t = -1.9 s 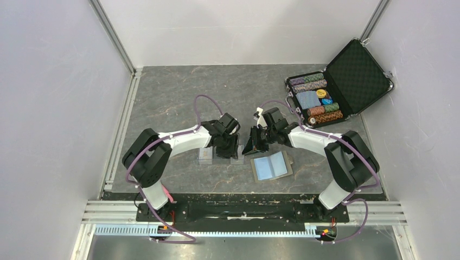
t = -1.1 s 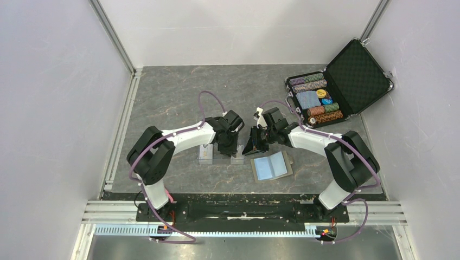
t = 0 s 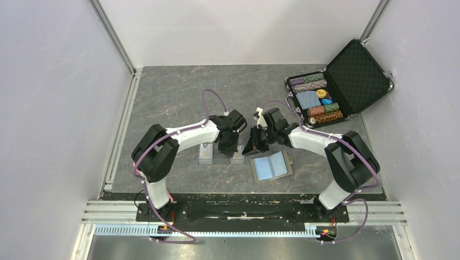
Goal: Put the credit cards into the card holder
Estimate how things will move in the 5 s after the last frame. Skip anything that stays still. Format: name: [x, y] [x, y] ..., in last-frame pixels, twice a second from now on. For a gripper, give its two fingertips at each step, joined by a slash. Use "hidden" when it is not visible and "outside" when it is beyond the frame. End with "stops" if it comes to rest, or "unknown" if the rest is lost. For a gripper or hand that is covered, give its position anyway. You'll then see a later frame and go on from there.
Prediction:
white credit card: [238, 153] [238, 153] [238, 153] [238, 152] [237, 151] [237, 151] [240, 142] [248, 135] [253, 133] [255, 135] [270, 152]
robot's left gripper: [232, 156]/[232, 156] [231, 155]/[237, 156] [232, 156]/[232, 156] [232, 156]/[232, 156] [235, 152]/[238, 152] [239, 153]/[239, 153] [237, 144]/[237, 144] [247, 140]/[247, 140] [249, 134]/[249, 134] [249, 137]/[252, 136] [258, 155]/[264, 155]
robot's right gripper: [243, 153]/[245, 154] [243, 153]/[245, 154] [243, 153]/[245, 154] [243, 153]/[245, 154] [243, 153]/[245, 154] [243, 153]/[245, 154] [244, 138]/[257, 138] [255, 131]/[259, 131] [255, 132]/[256, 132] [258, 134]/[258, 134] [273, 152]/[273, 152]

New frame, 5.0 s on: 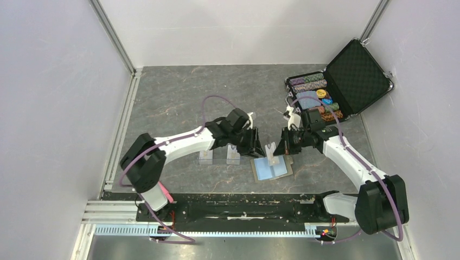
white credit card: [272, 154] [278, 163] [276, 164] [274, 166] [272, 167] [271, 168] [270, 169] [269, 171] [267, 172] stops
robot's left gripper: [259, 156]/[264, 156] [252, 167]/[255, 167] [251, 173]/[253, 173] stops
robot's right gripper: [274, 153]/[274, 153] [279, 164]/[279, 164] [277, 166]/[277, 166] [273, 166]/[273, 166] [272, 166]/[272, 166] [273, 166]/[273, 166] [271, 168]/[271, 168] [271, 170]/[272, 170] [268, 172]/[269, 172] [264, 172]/[268, 173] [265, 174]/[268, 175]

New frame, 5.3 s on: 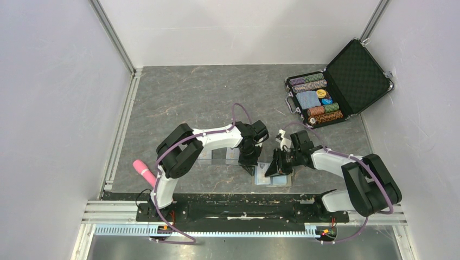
robot's left gripper: [253, 174]/[253, 174] [252, 167]/[255, 168] [243, 142]/[249, 142] [224, 149]/[230, 147] [226, 155]/[231, 154] [232, 156]/[234, 156] [232, 156]/[234, 156] [232, 156]/[234, 156] [231, 157]/[234, 158] [232, 157]/[232, 157] [234, 155]/[239, 156]
robot's right gripper: [265, 175]/[267, 175] [265, 172]/[273, 172] [265, 171]/[278, 170] [259, 161]/[271, 160] [244, 151]/[252, 151] [241, 156]/[244, 156] stops

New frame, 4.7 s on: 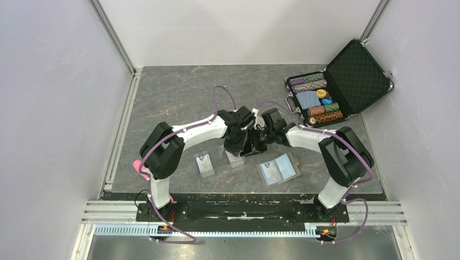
white credit card: [234, 156] [236, 155] [235, 155] [235, 155] [235, 155] [235, 156] [235, 157] [235, 156] [235, 156] [234, 156] [228, 145]
robot's left gripper: [237, 155]/[237, 155] [225, 156]/[231, 157] [226, 150]/[231, 151] [230, 155]/[232, 155] [231, 156]/[233, 156] [231, 155]/[233, 155] [231, 158]/[231, 158] [231, 157]/[231, 157] [237, 154]/[237, 154] [238, 156]/[238, 156] [229, 142]/[229, 142]

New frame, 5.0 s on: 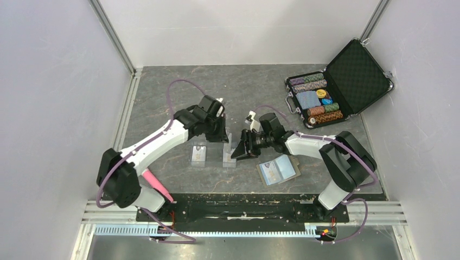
card holder with blue sleeves: [278, 169] [278, 169] [276, 171] [267, 176] [262, 175] [264, 169] stops
white credit card: [270, 172] [270, 172] [268, 173] [259, 175] [254, 174] [256, 168] stops
white credit card: [228, 144] [232, 153] [258, 162] [262, 162] [263, 164] [260, 167] [260, 167] [261, 167] stops
robot's left gripper: [228, 141]/[228, 141] [233, 151]/[233, 151] [260, 160]/[260, 160] [264, 159]/[264, 159] [263, 162]/[263, 162] [259, 166]/[259, 166] [262, 164]/[262, 164] [261, 167]/[261, 167] [263, 164]/[263, 164] stops
robot's right gripper: [232, 157]/[237, 158] [246, 145]/[255, 146] [281, 155]/[296, 154] [281, 175]/[286, 175] [280, 172]/[280, 172] [283, 165]/[284, 165] [280, 162]/[288, 164] [286, 171]/[287, 171] stops

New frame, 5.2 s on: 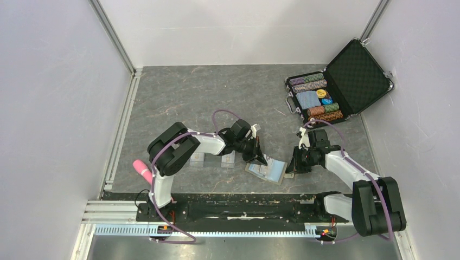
robot's left gripper: [267, 165]/[267, 165] [265, 165]/[265, 165] [265, 166]/[265, 166] [267, 168]/[267, 168] [264, 168]/[268, 168] [260, 167]/[268, 168] [257, 167]/[266, 169] [254, 165]/[264, 168] [252, 162]/[262, 166] [255, 166]/[262, 168] [261, 169]/[267, 171]

